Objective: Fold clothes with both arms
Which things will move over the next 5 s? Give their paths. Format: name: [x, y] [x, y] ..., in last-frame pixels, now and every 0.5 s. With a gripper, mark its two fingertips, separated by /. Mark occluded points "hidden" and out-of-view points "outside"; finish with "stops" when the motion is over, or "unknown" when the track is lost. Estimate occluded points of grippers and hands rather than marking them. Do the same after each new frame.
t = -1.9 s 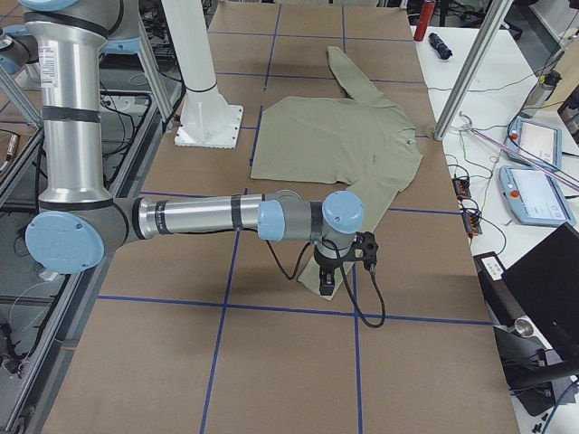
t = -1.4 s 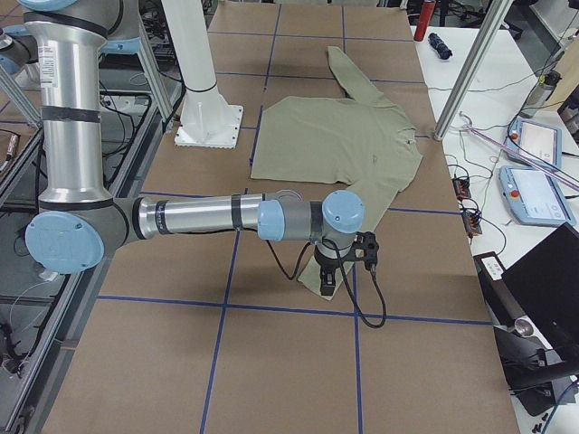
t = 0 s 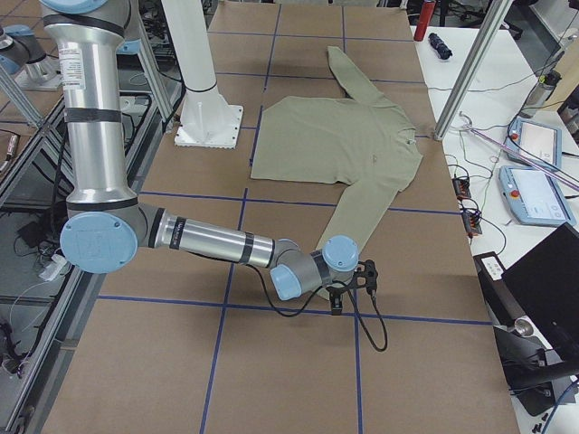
olive green long-sleeve shirt: [344, 150] [344, 150] [344, 150] [344, 150] [344, 150] [343, 148] [342, 145] [340, 139] stops
robot's left gripper: outside/[330, 5] outside/[330, 6] outside/[330, 6] outside/[329, 6] outside/[329, 6] outside/[328, 6] outside/[328, 6] outside/[328, 6] [332, 0]/[328, 6] [332, 1]/[328, 6] [328, 15]/[325, 20]
robot's right gripper: [334, 279]/[335, 308] [331, 280]/[331, 307] [330, 283]/[329, 306] [330, 286]/[330, 299] [329, 284]/[329, 285] [333, 248]/[333, 248] [352, 161]/[351, 161] [367, 94]/[367, 95] [364, 82]/[363, 82] [362, 82]/[362, 84] [362, 72]/[357, 86]

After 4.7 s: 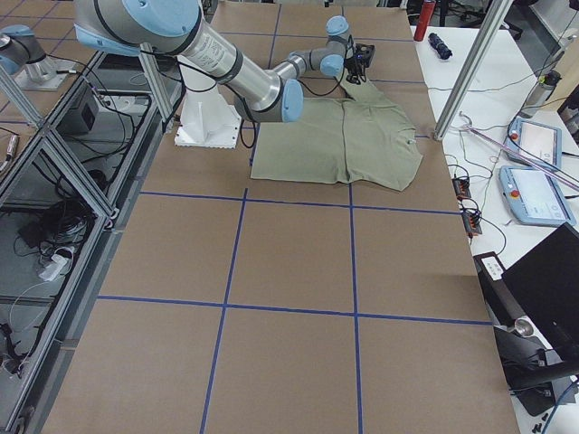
robot's left gripper: [330, 5]/[326, 10] [329, 25]/[327, 30] [335, 41]/[334, 47] [338, 46]/[338, 51] [337, 47]/[337, 52] [336, 48]/[336, 52] [336, 50]/[336, 52] [338, 50]/[338, 50] [342, 46]/[342, 46] [336, 81]/[336, 81] [353, 122]/[353, 122]
robot's right gripper: [361, 77]/[359, 84] [361, 76]/[355, 94] [349, 111]/[344, 131] [345, 129]/[341, 149] [344, 130]/[340, 150] [343, 130]/[339, 150] [343, 130]/[339, 150] [343, 130]/[339, 150] [347, 154]/[343, 176] [347, 185]/[343, 210] [341, 200]/[337, 225]

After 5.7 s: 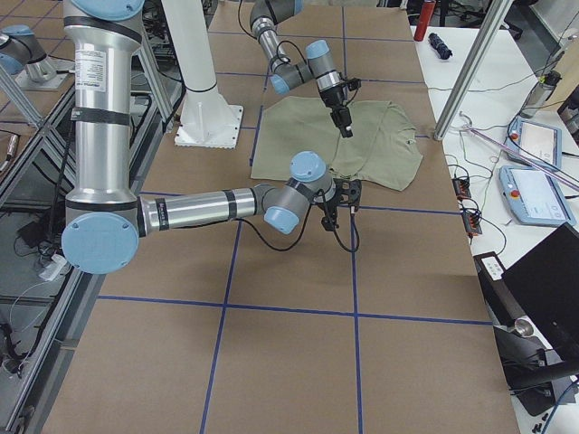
robot's left gripper: [347, 138]/[350, 138] [330, 119]/[335, 117] [317, 98]/[319, 98] [311, 87]/[313, 88] [310, 85]/[311, 86] [310, 85]/[311, 86] [310, 85]/[312, 86] [310, 84]/[312, 86] [310, 83]/[312, 84] [309, 83]/[311, 84] [300, 85]/[307, 86]
robot's right gripper: [341, 201]/[337, 226] [336, 196]/[331, 221] [321, 173]/[312, 196] [288, 159]/[277, 179] [264, 162]/[252, 179] [257, 168]/[247, 183] [257, 166]/[247, 180] [257, 171]/[251, 179] [256, 173]/[251, 181] [253, 177]/[253, 178] [253, 167]/[253, 168]

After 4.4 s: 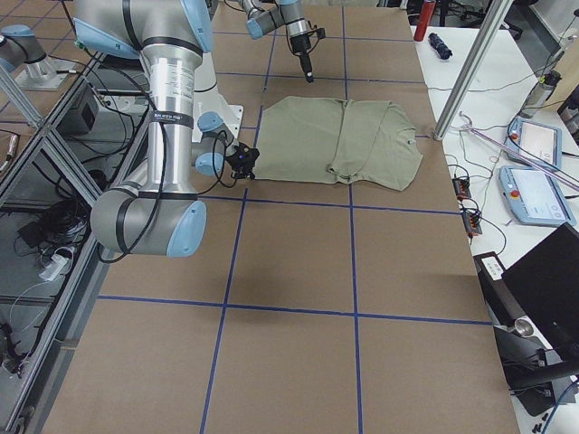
robot's left gripper: [309, 83]/[311, 84] [303, 84]/[308, 85] [289, 88]/[296, 92] [280, 92]/[285, 98] [274, 98]/[278, 104] [270, 103]/[274, 108] [271, 105]/[274, 110] [272, 107]/[274, 110] [275, 105]/[275, 105] [275, 100]/[275, 100] [280, 94]/[280, 94]
robot's right gripper: [254, 177]/[253, 178] [253, 169]/[253, 169] [254, 162]/[254, 163] [256, 162]/[256, 162] [256, 162]/[256, 162] [256, 162]/[256, 163] [256, 163]/[256, 163] [256, 164]/[256, 164] [257, 164]/[257, 164] [258, 164]/[257, 165] [267, 157]/[267, 157]

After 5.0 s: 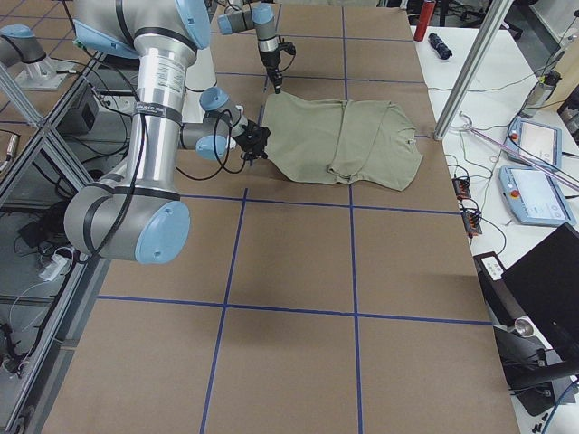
olive green long-sleeve shirt: [340, 140] [355, 142] [363, 142] [369, 143] stops
robot's left gripper: [279, 94]/[279, 94] [309, 87]/[309, 87] [342, 85]/[342, 85] [376, 87]/[376, 87] [387, 89]/[387, 89] [390, 92]/[390, 93] [390, 90]/[394, 93] [389, 87]/[393, 90] stops
robot's right gripper: [267, 157]/[266, 158] [302, 149]/[302, 150] [351, 159]/[351, 160] [389, 171]/[389, 171] [400, 176]/[400, 177] [403, 178]/[402, 178] [405, 172]/[402, 177] [375, 168]/[371, 174] [349, 170]/[344, 179] [343, 171]/[337, 180] [340, 172]/[333, 182]

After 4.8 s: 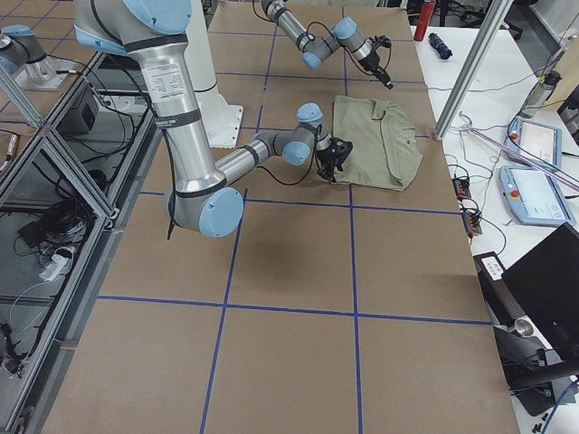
olive green long-sleeve shirt: [374, 144] [374, 144] [369, 146] [356, 151] [343, 156] [323, 161] [297, 164] [273, 168] stops
robot's left gripper: [387, 87]/[391, 89] [387, 87]/[391, 89] [387, 87]/[391, 90] [387, 87]/[391, 89] [379, 87]/[383, 88] [359, 91]/[362, 92] [337, 99]/[340, 100] [316, 110]/[320, 112] [305, 113]/[310, 117] [295, 117]/[300, 122] [299, 118]/[301, 120]
robot's right gripper: [341, 172]/[334, 181] [339, 174]/[333, 184] [338, 176]/[332, 184] [334, 175]/[334, 175] [300, 171]/[300, 172] [243, 160]/[243, 160] [208, 159]/[208, 159] [204, 150]/[197, 157] [241, 143]/[225, 158] [263, 142]/[248, 157] [267, 143]/[251, 157]

